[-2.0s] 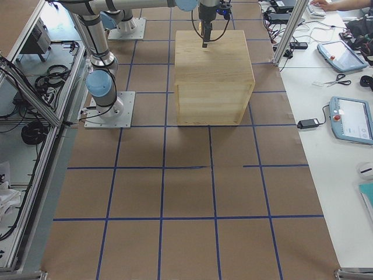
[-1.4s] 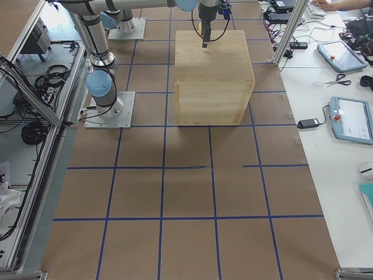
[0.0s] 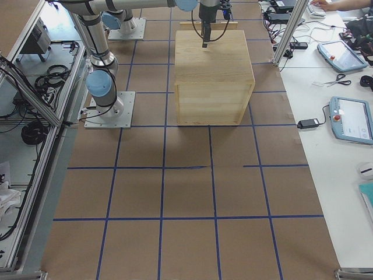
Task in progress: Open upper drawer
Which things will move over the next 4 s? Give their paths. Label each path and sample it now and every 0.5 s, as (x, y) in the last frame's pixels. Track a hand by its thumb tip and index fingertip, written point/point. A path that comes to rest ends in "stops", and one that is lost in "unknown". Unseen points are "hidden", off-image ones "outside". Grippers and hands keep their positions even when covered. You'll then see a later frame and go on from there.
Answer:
wooden upper drawer: (209, 42) (209, 40) (209, 37) (209, 33) (209, 31) stops
human hand: (315, 4)/(311, 3) (315, 4)/(311, 3) (315, 4)/(311, 3) (315, 4)/(311, 3) (315, 4)/(311, 3) (315, 4)/(311, 3) (318, 4)/(314, 2) (321, 4)/(318, 2) (324, 4)/(322, 1)

